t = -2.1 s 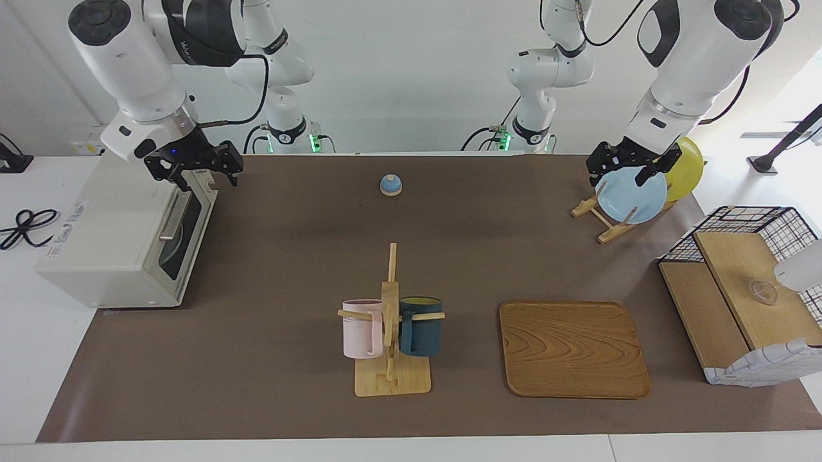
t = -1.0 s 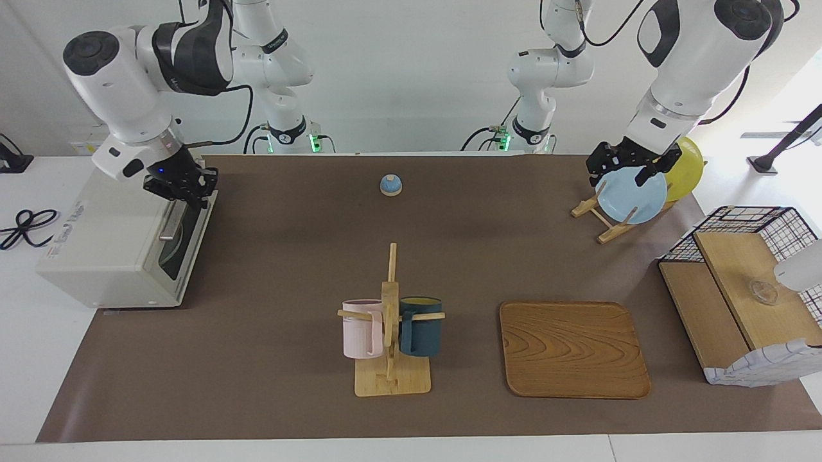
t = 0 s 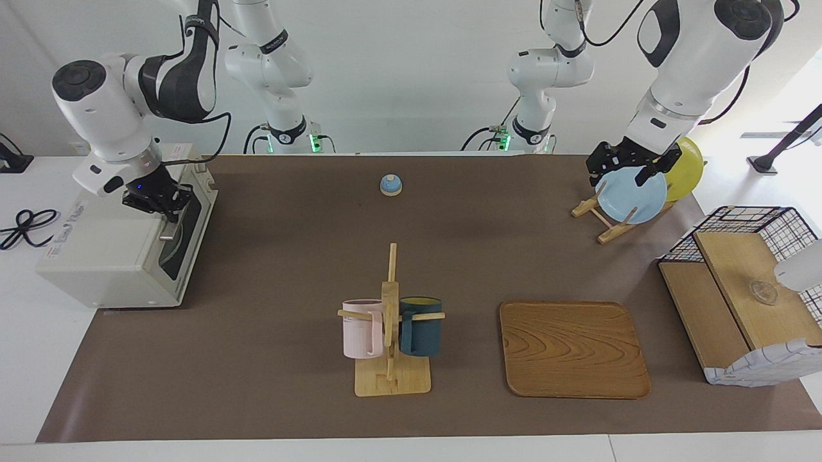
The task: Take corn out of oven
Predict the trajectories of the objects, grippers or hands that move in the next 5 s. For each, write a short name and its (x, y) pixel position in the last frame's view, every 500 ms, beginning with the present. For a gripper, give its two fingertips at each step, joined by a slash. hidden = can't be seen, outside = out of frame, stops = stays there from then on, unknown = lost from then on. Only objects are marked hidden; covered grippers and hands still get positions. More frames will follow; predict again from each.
oven door with glass window: (182, 236) (184, 236) (189, 237) (206, 239) (219, 246) (224, 251) stops
yellow corn cob: hidden hidden hidden (152, 241) (158, 241) (166, 243) stops
robot's right gripper: (173, 220)/(173, 220) (174, 221)/(175, 221) (193, 224)/(193, 224) (226, 236)/(226, 236) (251, 255)/(251, 255) (261, 267)/(261, 267) (267, 266)/(267, 266) (226, 234)/(240, 232) (220, 236)/(235, 235) (214, 237)/(232, 235) (211, 240)/(228, 238)

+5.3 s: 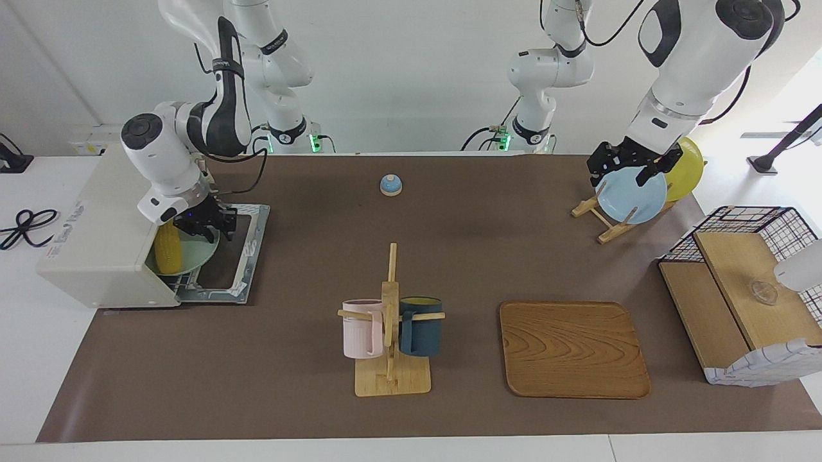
light green plate: (181, 244) (186, 245) (251, 240) (325, 240) (380, 246) (396, 254) stops
yellow corn cob: (168, 244) (178, 244) (242, 241) (316, 241) (371, 248) (387, 253) (400, 254) (393, 255) stops
robot's left gripper: (598, 183)/(640, 181) (598, 183)/(640, 181) (598, 183)/(640, 182) (598, 183)/(640, 182) (602, 183)/(644, 181) (602, 184)/(644, 182) (603, 185)/(645, 183) (566, 196)/(607, 194) (486, 207)/(524, 204) (402, 225)/(437, 222) (374, 250)/(406, 245)
robot's right gripper: (214, 241)/(227, 239) (221, 239)/(224, 238) (276, 233)/(277, 233) (364, 229)/(365, 229) (421, 247)/(422, 247) (431, 250)/(441, 251) (405, 232)/(414, 232) (327, 218)/(329, 219) (278, 237)/(279, 237) (266, 244)/(266, 244) (267, 249)/(267, 249)

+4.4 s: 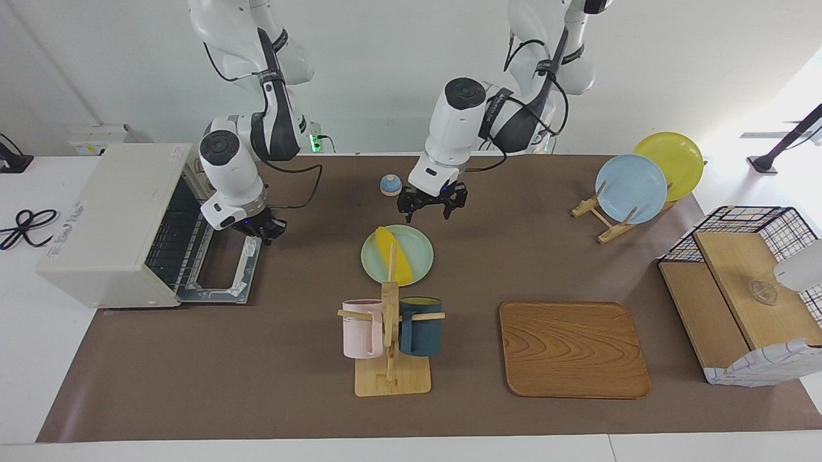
oven door with glass window: (225, 253) (225, 253) (223, 250) (208, 243) (183, 236) stops
yellow corn cob: (393, 255) (394, 255) (395, 255) (398, 256) (399, 257) (431, 261) (508, 282) (561, 309) (579, 334) (581, 343) (581, 344)
robot's left gripper: (410, 222)/(445, 219) (375, 246)/(407, 241) (380, 265)/(412, 260) (382, 267)/(411, 263) (388, 270)/(407, 267) (436, 276)/(456, 272) (521, 301)/(542, 297) (572, 339)/(594, 336) (575, 357)/(597, 356) (573, 358)/(598, 356) (582, 333)/(622, 330)
robot's right gripper: (269, 243)/(270, 243) (268, 248)/(268, 248) (262, 247)/(262, 247) (234, 224)/(234, 225) (176, 213)/(178, 213) (181, 197)/(188, 197) (207, 195)/(234, 191) (195, 193)/(240, 187) stops

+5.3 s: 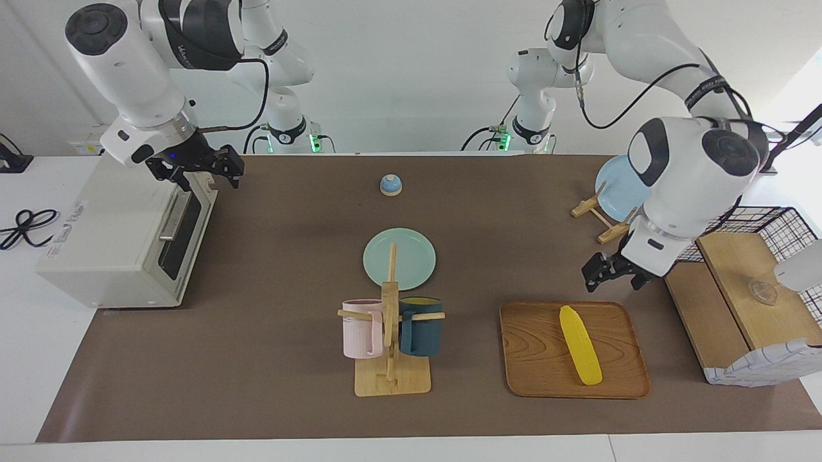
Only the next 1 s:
robot's left gripper: (596, 285)/(638, 282) (611, 200)/(655, 196) (599, 176)/(641, 172)

